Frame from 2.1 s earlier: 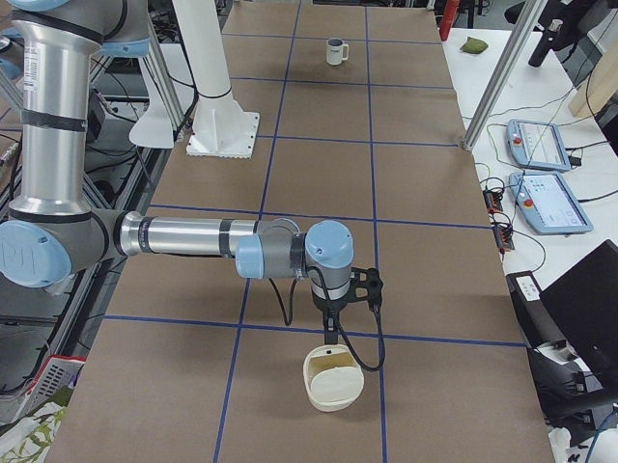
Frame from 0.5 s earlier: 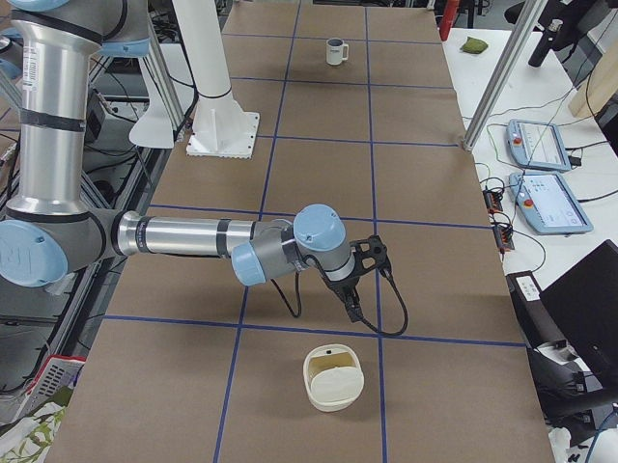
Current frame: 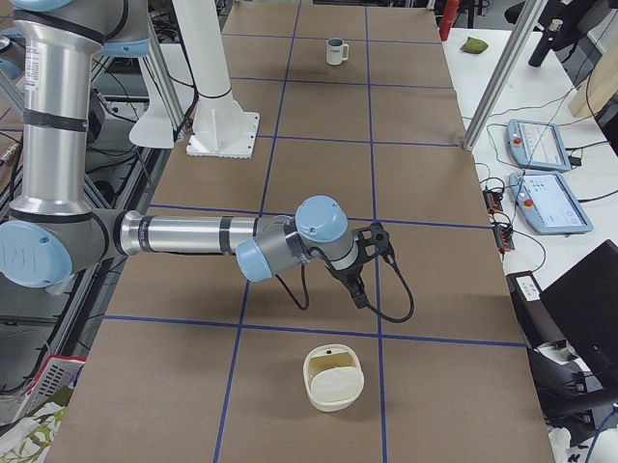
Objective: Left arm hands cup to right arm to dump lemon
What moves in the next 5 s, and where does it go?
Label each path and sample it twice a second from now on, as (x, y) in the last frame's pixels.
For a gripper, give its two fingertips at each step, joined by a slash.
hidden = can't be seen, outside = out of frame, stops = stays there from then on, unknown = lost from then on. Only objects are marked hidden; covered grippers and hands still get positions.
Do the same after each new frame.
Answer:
robot's left gripper: outside outside (362, 7)/(360, 12) (355, 19)/(355, 24) (342, 32)/(343, 39) (335, 33)/(334, 39) (343, 40)/(342, 45) (342, 41)/(341, 45) (338, 40)/(337, 44) (336, 43)/(335, 45) (334, 45)/(334, 47)
robot's right gripper: (352, 269)/(364, 301) (361, 228)/(373, 258) (356, 207)/(364, 234) (351, 200)/(359, 225) (351, 200)/(358, 226) (350, 201)/(358, 226) (351, 202)/(358, 227) stops

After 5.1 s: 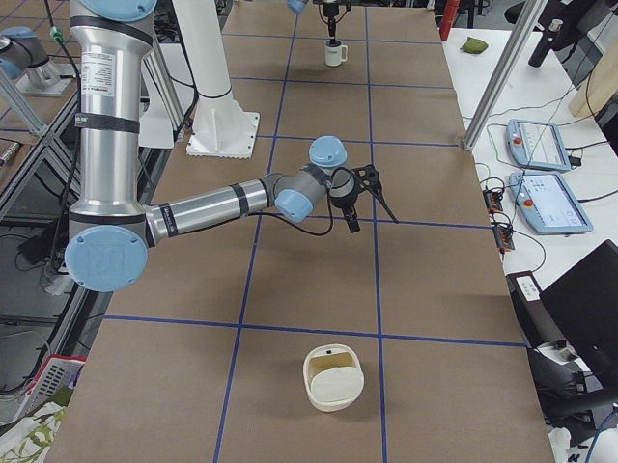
white mug: (334, 53) (338, 48) (343, 43) (356, 40) (367, 38) (365, 43) (364, 48) (360, 53) (356, 57) (353, 60) (349, 62)
robot's left gripper: (334, 46)/(334, 47) (335, 44)/(335, 44) (342, 36)/(342, 36) (352, 32)/(353, 33) (362, 30)/(363, 30) (362, 35)/(362, 35) (354, 44)/(355, 44) (350, 48)/(351, 49) (345, 53)/(346, 53) stops
robot's right gripper: (348, 206)/(356, 230) (348, 205)/(356, 229) (349, 182)/(361, 204) (345, 135)/(360, 152) (342, 103)/(358, 118) (338, 90)/(356, 98) (338, 75)/(357, 79) (336, 70)/(355, 73) (334, 65)/(352, 69) stops

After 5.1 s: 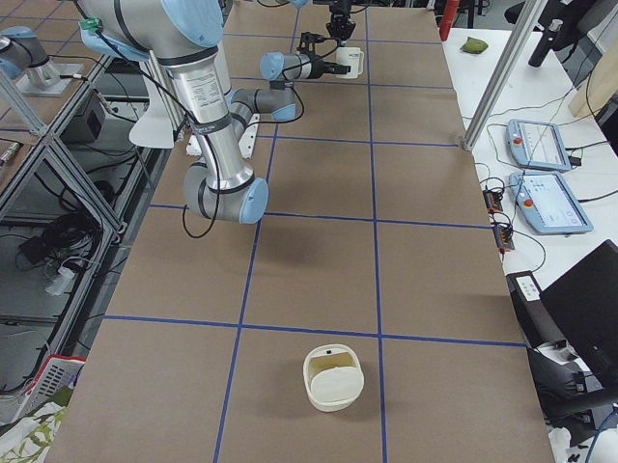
white mug: (349, 63) (346, 64) (343, 65) (341, 65) (339, 66) (338, 67) (337, 67) (340, 68) (347, 72) (354, 76) (355, 87)
robot's left gripper: (341, 55)/(341, 55) (337, 57)/(338, 57) (334, 58)/(335, 58) (332, 58)/(333, 58) (332, 58)/(333, 58) (330, 58)/(331, 58) (323, 54)/(334, 54) (325, 47)/(339, 46) (332, 43)/(342, 45) (342, 33)/(347, 39) (351, 14)/(351, 23)
robot's right gripper: (332, 66)/(350, 70) (332, 68)/(349, 71) (332, 68)/(349, 71) (332, 68)/(350, 71) (332, 69)/(349, 72) (333, 69)/(348, 72) (332, 69)/(347, 72) (332, 70)/(347, 73) (336, 70)/(350, 76) (348, 77)/(359, 89) (357, 78)/(368, 90)

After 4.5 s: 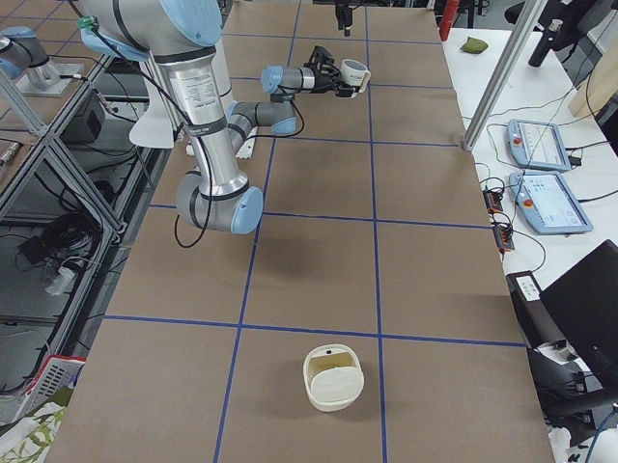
white mug: (354, 76) (356, 88) (357, 100) (358, 128) (359, 171) (361, 214) (362, 242) (357, 266) (341, 289) (334, 302) (330, 311)
yellow-green lemon: hidden hidden hidden hidden hidden hidden hidden (351, 266) (335, 287) hidden hidden
robot's left gripper: (342, 32)/(347, 38) (351, 13)/(351, 23) outside/(357, 5) outside stops
robot's right gripper: (349, 77)/(360, 89) (358, 78)/(368, 90) (355, 95)/(366, 108) (348, 130)/(359, 146) (341, 178)/(351, 199) (354, 212)/(364, 237) (370, 228)/(379, 257) (356, 252)/(361, 285) (342, 269)/(343, 300) (337, 280)/(335, 308) (336, 292)/(331, 316)

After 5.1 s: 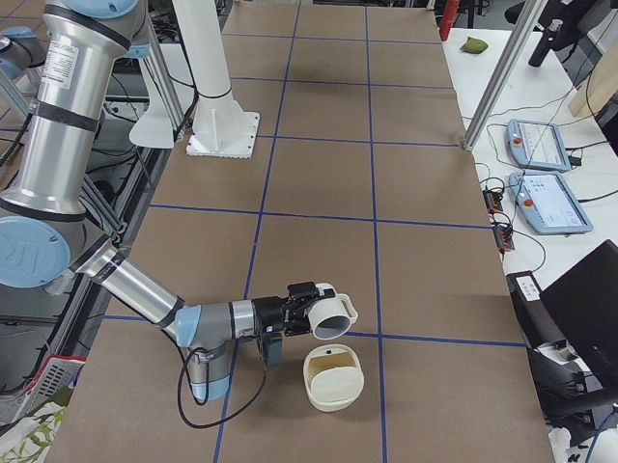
white mug: (329, 313) (324, 318) (326, 321) (328, 324) (330, 327) (329, 330) (329, 333) (326, 335) (324, 333) (332, 326) (344, 312)
robot's right gripper: (335, 294)/(330, 317) (330, 305)/(323, 320) (338, 312)/(330, 318) (342, 318)/(334, 318) (343, 321)/(335, 316) (345, 327)/(337, 316) (342, 336)/(336, 319) (331, 338)/(327, 320) (335, 336)/(330, 318) (343, 324)/(338, 312) (356, 300)/(351, 305)

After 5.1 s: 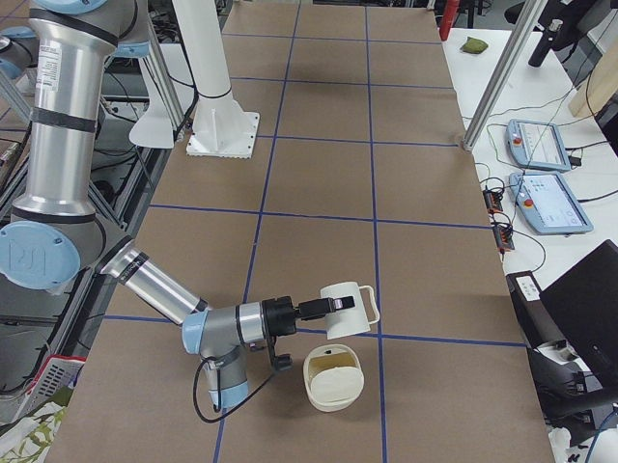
white mug: (346, 310) (356, 298) (366, 286) (372, 270) (377, 253) (384, 233) (396, 205) (407, 178) (403, 145) (390, 109) (379, 86)
robot's left gripper: outside outside outside outside outside outside outside outside outside outside/(377, 5) (373, 15)/(378, 16)
robot's right gripper: (357, 298)/(352, 305) (366, 273)/(364, 299) (365, 263)/(368, 296) (372, 253)/(383, 286) (375, 232)/(389, 261) (375, 227)/(389, 255) (387, 203)/(405, 227) (396, 174)/(413, 196) (396, 131)/(411, 149) (379, 100)/(391, 114) (367, 80)/(380, 92)

